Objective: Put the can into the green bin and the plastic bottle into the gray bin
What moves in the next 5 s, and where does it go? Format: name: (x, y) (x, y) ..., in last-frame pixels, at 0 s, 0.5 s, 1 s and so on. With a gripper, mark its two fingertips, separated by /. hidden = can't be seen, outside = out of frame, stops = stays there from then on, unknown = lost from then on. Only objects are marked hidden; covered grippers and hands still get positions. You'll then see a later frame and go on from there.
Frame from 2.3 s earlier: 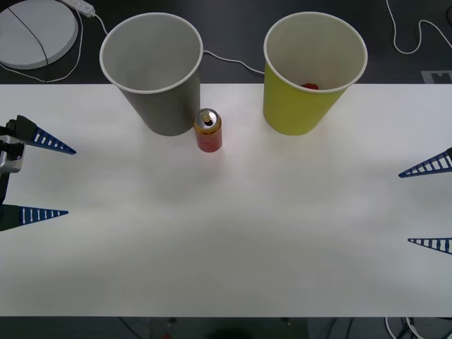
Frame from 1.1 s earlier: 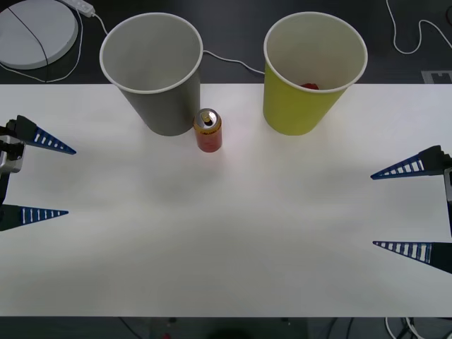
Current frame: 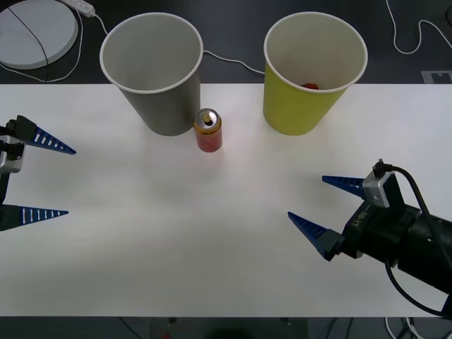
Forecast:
robot's right gripper: (290, 215)/(321, 180) (270, 203)/(305, 175) (251, 191)/(286, 165) (236, 183)/(269, 157) (216, 174)/(250, 150) (204, 168)/(238, 145) (197, 161)/(231, 139) (189, 155)/(224, 134) (184, 149)/(218, 128) (181, 149)/(215, 128) (188, 144)/(212, 129)

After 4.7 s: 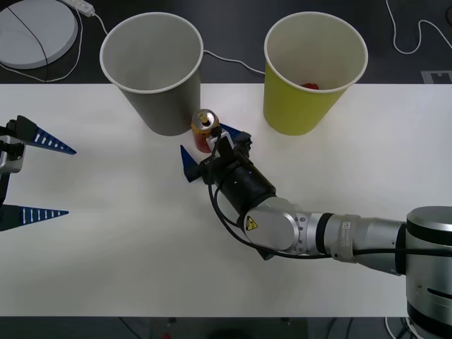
red and gold soda can: (206, 131) (202, 131) (202, 134) (207, 143) (211, 153) (238, 154) (266, 156) (302, 146) (343, 129) (375, 83) (360, 37)
robot's right gripper: (182, 148)/(216, 127) (192, 141)/(208, 131) (198, 137)/(202, 135) (202, 146)/(205, 143) (212, 160)/(214, 157) (238, 164)/(240, 160) (270, 162)/(272, 158) (307, 156)/(309, 152) (349, 134)/(351, 130) (380, 88)/(382, 83) (361, 40)/(364, 37)

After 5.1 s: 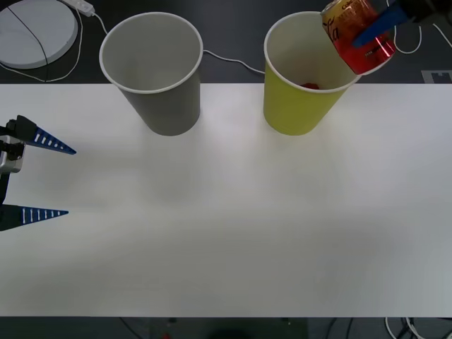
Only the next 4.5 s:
red and gold soda can: (357, 31) (345, 11) (329, 27) (298, 77) (304, 92) stops
robot's right gripper: (359, 36)/(362, 33) (345, 15)/(348, 12) (339, 20)/(352, 8) (346, 34)/outside (368, 57)/(387, 17) (395, 99)/(401, 47) (405, 143)/(397, 85) (410, 185)/(400, 124) (404, 210)/(398, 150) (391, 219)/(387, 159)

